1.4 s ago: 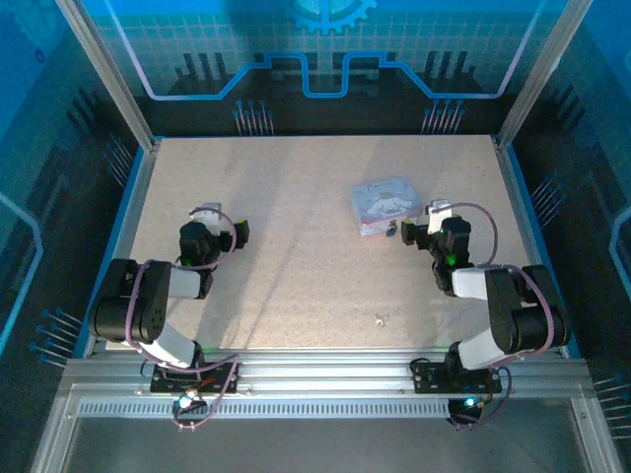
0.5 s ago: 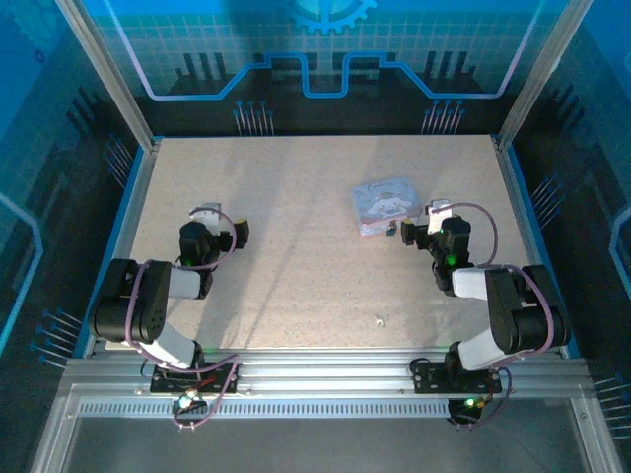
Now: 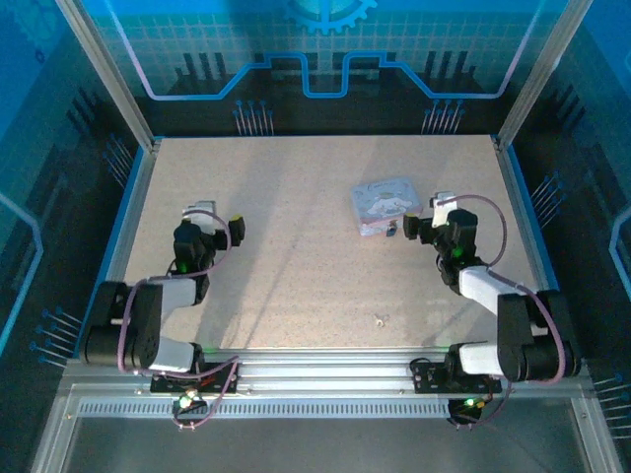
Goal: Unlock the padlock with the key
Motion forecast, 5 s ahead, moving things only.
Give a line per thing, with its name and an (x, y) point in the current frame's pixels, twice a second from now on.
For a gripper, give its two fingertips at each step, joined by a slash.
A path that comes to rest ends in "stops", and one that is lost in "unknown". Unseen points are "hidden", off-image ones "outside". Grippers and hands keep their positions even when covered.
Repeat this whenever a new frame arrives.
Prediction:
blue and pink tin box: (386, 205) (386, 205) (386, 205) (386, 205) (383, 208) (374, 215) (359, 227) (343, 240) stops
small padlock: (391, 230) (391, 230) (391, 230) (391, 230) (386, 232) (375, 238) (353, 251) (332, 263) stops
robot's left gripper: (203, 216)/(236, 216) (206, 204)/(234, 194) (290, 218)/(311, 205) (334, 217)/(354, 205) (347, 216)/(366, 203) (340, 220)/(360, 207) (321, 230)/(341, 216) (311, 231)/(332, 217) (292, 229)/(312, 214) (284, 257)/(306, 244) (286, 273)/(308, 261)
robot's right gripper: (411, 214)/(445, 210) (414, 207)/(446, 207) (411, 194)/(436, 202) (401, 189)/(421, 199) (393, 189)/(409, 197) (383, 204)/(400, 211) (364, 232)/(383, 235) (351, 252)/(371, 252) (363, 256)/(390, 257) (368, 299)/(392, 294) (369, 321)/(386, 314)

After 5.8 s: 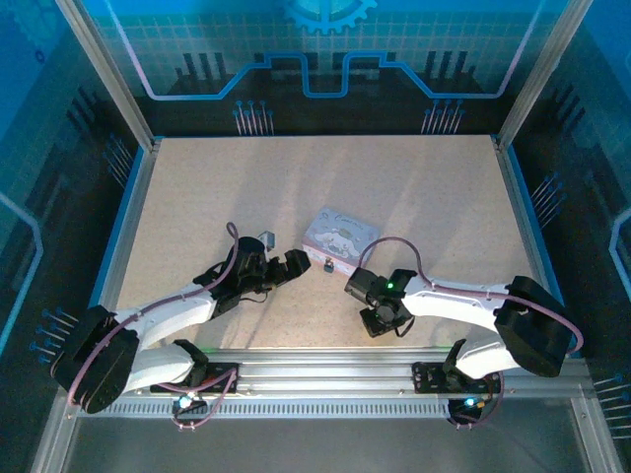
small metal key: hidden hidden hidden hidden hidden (370, 312) hidden hidden hidden (368, 310) (357, 289)
robot's right gripper: (374, 327)/(386, 322) (379, 327)/(388, 323) (379, 327)/(385, 325) (380, 326)/(383, 325) (378, 316)/(384, 314) (369, 306)/(379, 303) (366, 308)/(376, 306) (367, 308)/(376, 306) (369, 307)/(375, 306) (371, 305)/(371, 305) (359, 286)/(359, 287)

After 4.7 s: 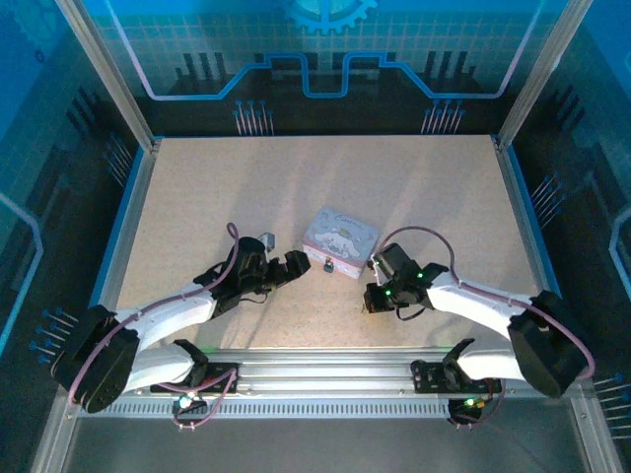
small metal key: (366, 307) (350, 273) (350, 264) (349, 263) (349, 263) (346, 261) (344, 259) (339, 266) (341, 275) stops
robot's left gripper: (285, 276)/(308, 263) (307, 269)/(324, 255) (329, 264)/(341, 254) (342, 264)/(349, 259) (346, 264)/(349, 261) (347, 263)/(348, 262) (340, 258)/(340, 258) (334, 263)/(334, 263) (339, 272)/(339, 272) stops
robot's right gripper: (368, 303)/(368, 303) (356, 269)/(356, 270) (356, 263)/(356, 263) (354, 264)/(355, 264) (353, 263)/(354, 263) (355, 263)/(355, 263) (359, 259)/(367, 261) (364, 276)/(370, 270) (355, 287)/(356, 272) (344, 289)/(343, 276) (341, 285)/(341, 279)

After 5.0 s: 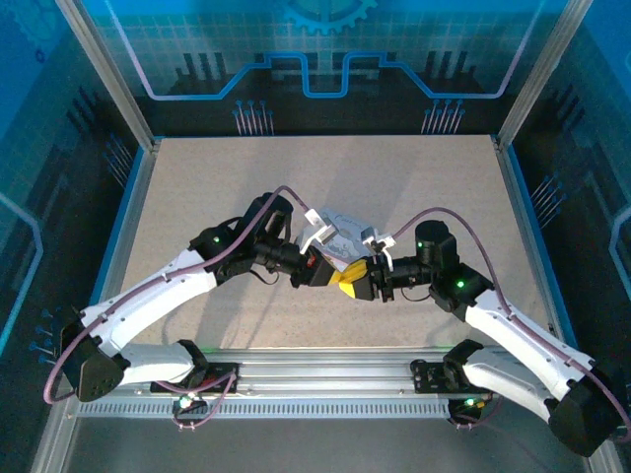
small metal key: (341, 279) (341, 280) (340, 279) (338, 270) (341, 256) (342, 244) stops
robot's left gripper: (340, 276)/(340, 276) (339, 278)/(339, 278) (330, 261)/(338, 271) (298, 264)/(318, 270) (304, 263)/(326, 266) (311, 271)/(333, 273) (316, 269)/(338, 271) (321, 265)/(340, 266) (328, 268)/(343, 268) stops
robot's right gripper: (341, 285)/(341, 279) (341, 282)/(341, 282) (343, 281)/(343, 280) (343, 271)/(343, 271) (345, 256)/(346, 256) (346, 245)/(346, 245) stops

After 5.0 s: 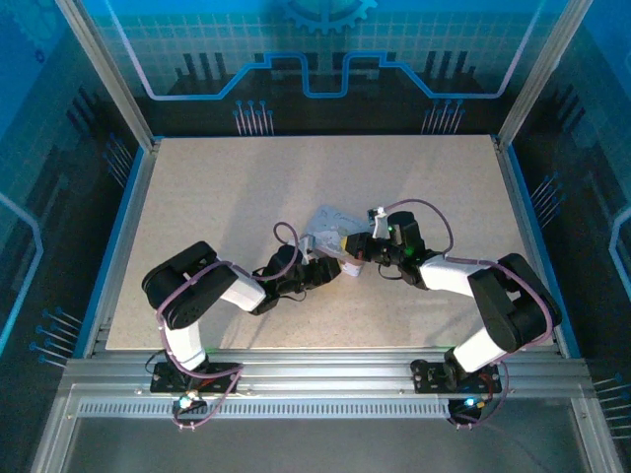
small metal key: (338, 242) (337, 242) (336, 243) (335, 244) (334, 246) (340, 245) (348, 267) (353, 279) (355, 280) (356, 275) (359, 271)
robot's right gripper: (343, 243)/(343, 243) (342, 244)/(342, 244) (341, 245)/(341, 245) (340, 245)/(340, 245) (339, 245)/(339, 246) (343, 243)/(344, 243) (356, 269)/(356, 268) (359, 275)/(359, 275) (358, 284)/(358, 284) (357, 279)/(357, 279) (361, 275)/(362, 275)

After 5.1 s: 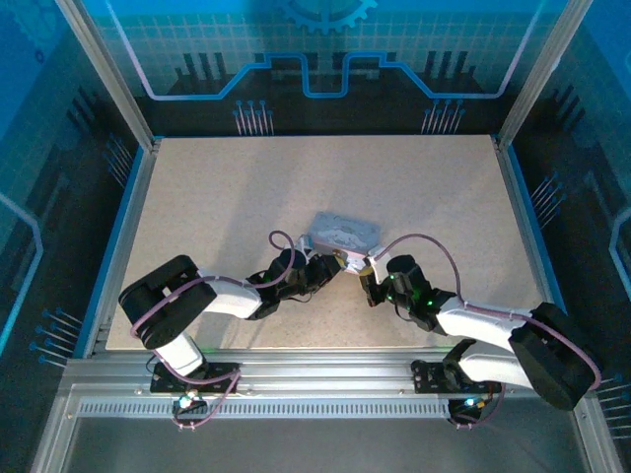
blue and pink tin box: (343, 242) (344, 242) (343, 241) (342, 240) (341, 240) (339, 237) (336, 235) (333, 232) (329, 229) (335, 232) (340, 236)
small padlock: (341, 259) (341, 258) (340, 257) (340, 257) (339, 256) (337, 254) (334, 251) (331, 248) (328, 245) (334, 252) (339, 258)
small metal key: (360, 270) (357, 270) (354, 269) (352, 268) (350, 266) (347, 263) (343, 260) (340, 257) (337, 254) (342, 260) (346, 265)
robot's left gripper: (338, 266)/(341, 264) (337, 265)/(340, 262) (337, 265)/(340, 262) (337, 265)/(340, 262) (337, 265)/(340, 262) (335, 263)/(338, 260) (334, 261)/(336, 258) (332, 259)/(335, 256) (329, 256)/(332, 254) (333, 261)/(336, 259) (337, 269)/(342, 264)
robot's right gripper: (362, 274)/(362, 274) (357, 275)/(358, 275) (354, 273)/(354, 273) (352, 272)/(353, 271) (351, 270)/(352, 270) (348, 267)/(349, 267) (345, 264)/(345, 263) (342, 260)/(342, 260) (338, 258)/(339, 257) (342, 264)/(343, 264) (347, 272)/(348, 272)

